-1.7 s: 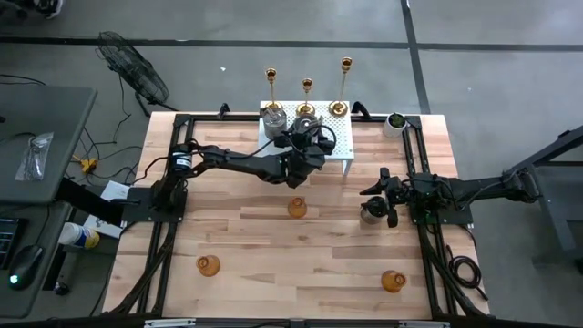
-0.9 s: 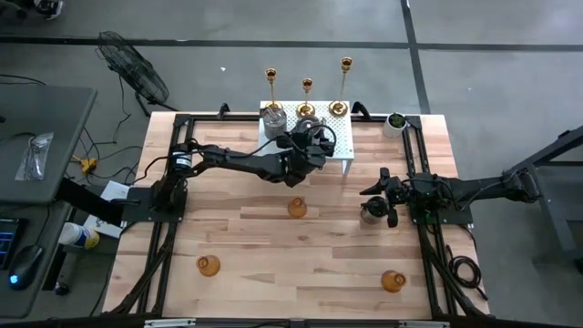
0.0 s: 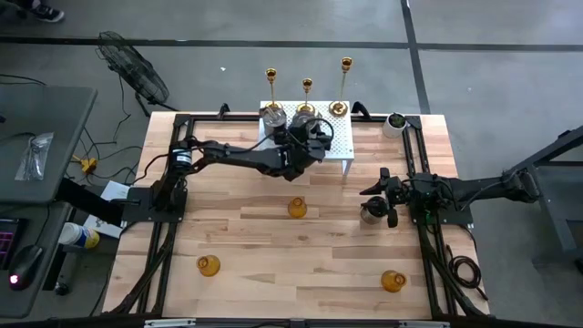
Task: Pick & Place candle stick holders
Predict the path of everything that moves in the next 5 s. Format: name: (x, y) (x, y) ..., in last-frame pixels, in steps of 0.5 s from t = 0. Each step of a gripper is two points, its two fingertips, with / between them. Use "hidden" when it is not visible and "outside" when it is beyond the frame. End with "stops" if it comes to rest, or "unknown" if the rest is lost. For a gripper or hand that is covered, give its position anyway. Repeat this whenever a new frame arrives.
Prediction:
robot's left gripper: (295, 119)/(316, 121) (295, 118)/(316, 121) (295, 118)/(317, 122) (297, 112)/(320, 117) (299, 106)/(322, 112) (300, 101)/(323, 108) (306, 92)/(330, 101) (326, 94)/(347, 109) (345, 120)/(357, 136) (340, 144)/(345, 149) (334, 144)/(334, 144)

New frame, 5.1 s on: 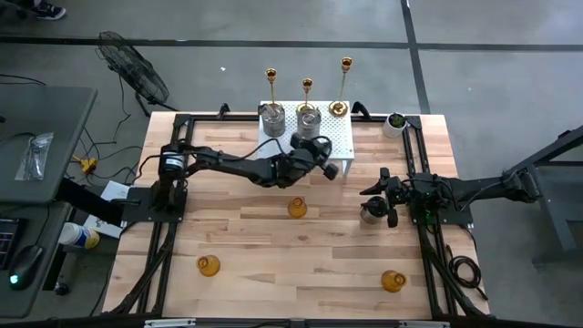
robot's left gripper: (329, 141)/(330, 142) (320, 142)/(320, 142) (319, 136)/(319, 136) (316, 131)/(316, 131) (315, 129)/(315, 129) (318, 130)/(318, 130) (326, 139)/(326, 139) (309, 148)/(309, 148) (278, 162)/(278, 162) (256, 160)/(256, 160) (239, 159)/(239, 159)

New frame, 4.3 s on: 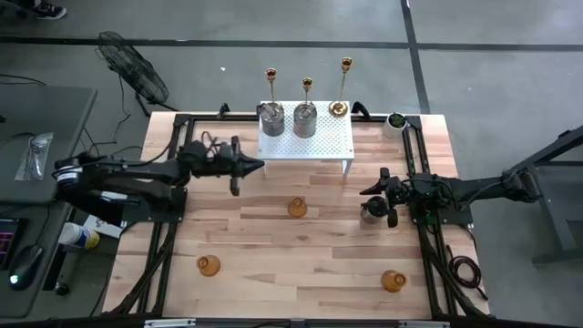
robot's left gripper: (265, 162)/(265, 162) (244, 158)/(244, 158) (236, 160)/(236, 160) (228, 165)/(228, 165) (230, 168)/(230, 168) (227, 164)/(227, 164) stops
robot's right gripper: (360, 204)/(359, 195) (360, 204)/(359, 195) (360, 204)/(359, 195) (360, 204)/(359, 195) (360, 204)/(359, 195) (360, 204)/(359, 195) (360, 204)/(359, 195) (360, 204)/(359, 194) (360, 203)/(359, 193) (364, 203)/(361, 194) (375, 194)/(375, 188)

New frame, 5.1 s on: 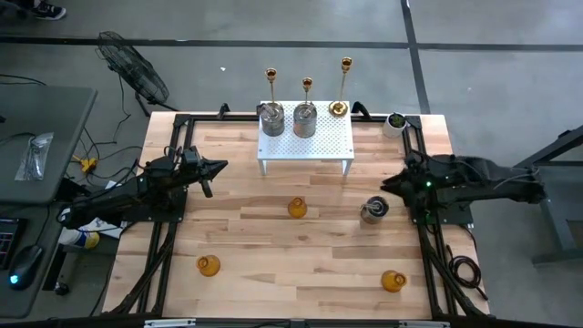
silver metal cup: (373, 210) (373, 210) (373, 210) (373, 210) (373, 210) (373, 210) (373, 210) (373, 203) (374, 191) (374, 178) (361, 146)
robot's right gripper: (379, 188)/(381, 183) (386, 191)/(397, 183) (377, 206)/(393, 198) (371, 210)/(389, 200) (368, 211)/(387, 200) (367, 212)/(386, 202) (364, 215)/(382, 205) (363, 215)/(380, 207) (367, 209)/(385, 202) (370, 181)/(386, 172) (357, 150)/(375, 141)

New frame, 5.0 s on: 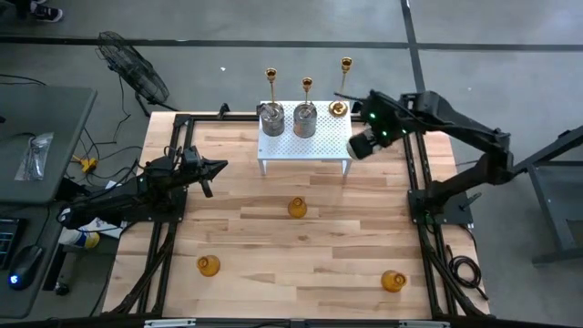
silver metal cup: (361, 146) (343, 132) (335, 136) (336, 131) (337, 129) (338, 129) (339, 129) (339, 129) (339, 129) (338, 127) (337, 125)
robot's right gripper: (357, 150)/(375, 141) (337, 136)/(357, 131) (328, 137)/(348, 134) (330, 133)/(350, 131) (329, 131)/(350, 129) (328, 130)/(351, 127) (332, 123)/(355, 120) (342, 124)/(362, 118) (364, 138)/(369, 135) (356, 144)/(356, 144) (348, 141)/(348, 141)

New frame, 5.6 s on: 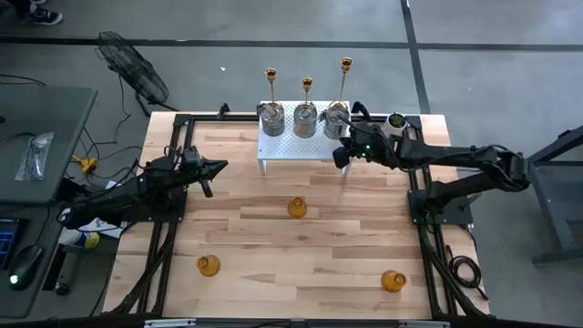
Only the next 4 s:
robot's right gripper: (339, 140)/(339, 140) (350, 149)/(350, 149) (368, 185)/(368, 185) (387, 229)/(390, 225) (399, 260)/(407, 253) (395, 278)/(406, 272) (392, 279)/(404, 274) (396, 283)/(407, 275) (402, 286)/(407, 274)

